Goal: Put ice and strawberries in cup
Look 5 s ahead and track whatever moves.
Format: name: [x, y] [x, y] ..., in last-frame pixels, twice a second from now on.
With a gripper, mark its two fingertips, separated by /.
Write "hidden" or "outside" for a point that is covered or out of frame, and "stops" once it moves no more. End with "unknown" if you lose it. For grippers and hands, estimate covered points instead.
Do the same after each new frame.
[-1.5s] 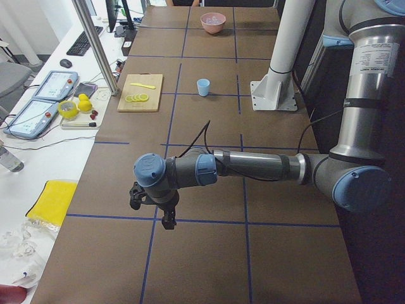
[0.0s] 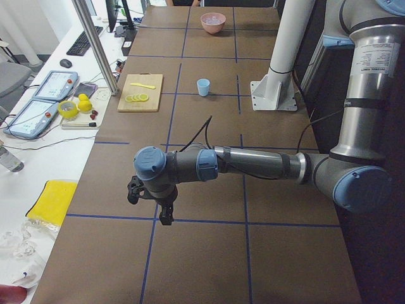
right gripper: outside outside outside [207, 14]/[207, 13] [208, 17]/[208, 16] [209, 20]/[209, 19] stops

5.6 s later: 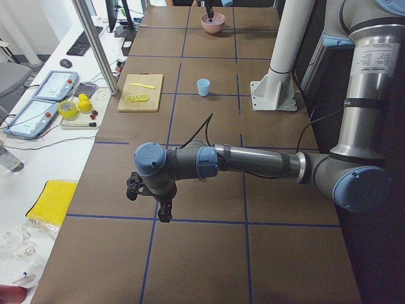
clear ice cube: [211, 22] [208, 17] [205, 13] [193, 11] [185, 17] [193, 39] [200, 60] [202, 69] [202, 77] hidden hidden
right gripper: [211, 22]/[211, 20] [208, 17]/[208, 16] [205, 13]/[205, 12] [192, 11]/[193, 10] [184, 17]/[186, 17] [192, 39]/[193, 38] [200, 61]/[200, 59] [202, 70]/[202, 68] [202, 77]/[202, 75] [202, 79]/[202, 77] [203, 80]/[203, 79]

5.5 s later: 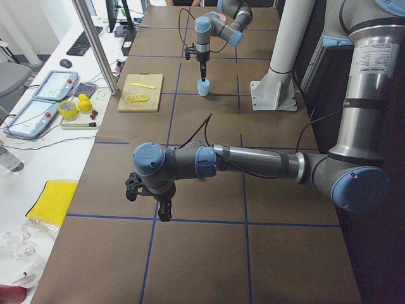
right gripper: [203, 82]/[203, 80] [200, 61]/[201, 59] [197, 40]/[198, 38] [200, 28]/[201, 27] [206, 19]/[207, 18] [211, 12]/[211, 12] [213, 14]/[213, 13] [215, 15]/[215, 14] stops

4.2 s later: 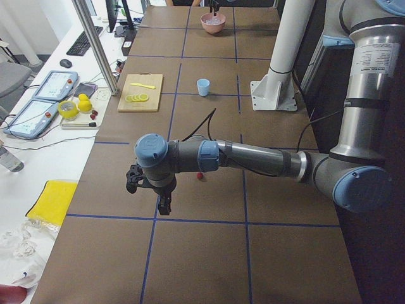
clear ice cube: [215, 20] [215, 20] [215, 20] [215, 20] [215, 20] [215, 20] [215, 19] [214, 19] [213, 17] [209, 8] hidden
right gripper: [215, 16]/[215, 15] [215, 17]/[215, 16] [215, 18]/[215, 17] [215, 19]/[215, 18] [215, 19]/[215, 18] [215, 19]/[216, 18] [215, 19]/[215, 18] [214, 19]/[214, 18] [213, 17]/[213, 16] [209, 8]/[209, 7] outside

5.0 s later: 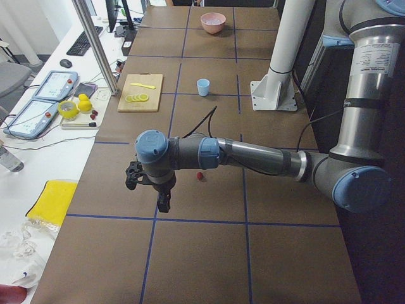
clear ice cube: hidden [193, 22] [196, 41] [199, 56] [201, 70] [204, 78] hidden hidden hidden hidden hidden
right gripper: outside [192, 22]/[194, 22] [195, 41]/[197, 39] [198, 56]/[199, 55] [201, 70]/[201, 68] [204, 78]/[204, 76] [204, 79]/[204, 78] [204, 81]/[204, 79] [202, 68]/[203, 66] [200, 50]/[200, 49] [198, 35]/[199, 33]

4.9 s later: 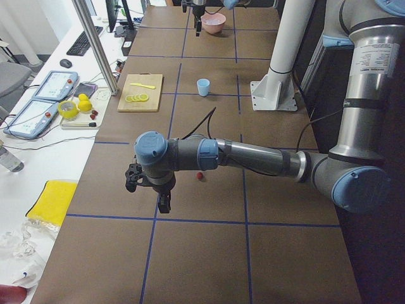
left gripper: [165, 213]/[165, 212] [164, 212]/[165, 210] [164, 211]/[164, 209] [163, 210]/[164, 208] [163, 208]/[164, 207] [163, 207]/[163, 206] stops
right gripper: [197, 36]/[199, 35] [202, 29]/[202, 28] [206, 23]/[206, 21] [210, 16]/[210, 14] [212, 18]/[212, 16] [214, 21]/[214, 19] [215, 22]/[215, 21] stops

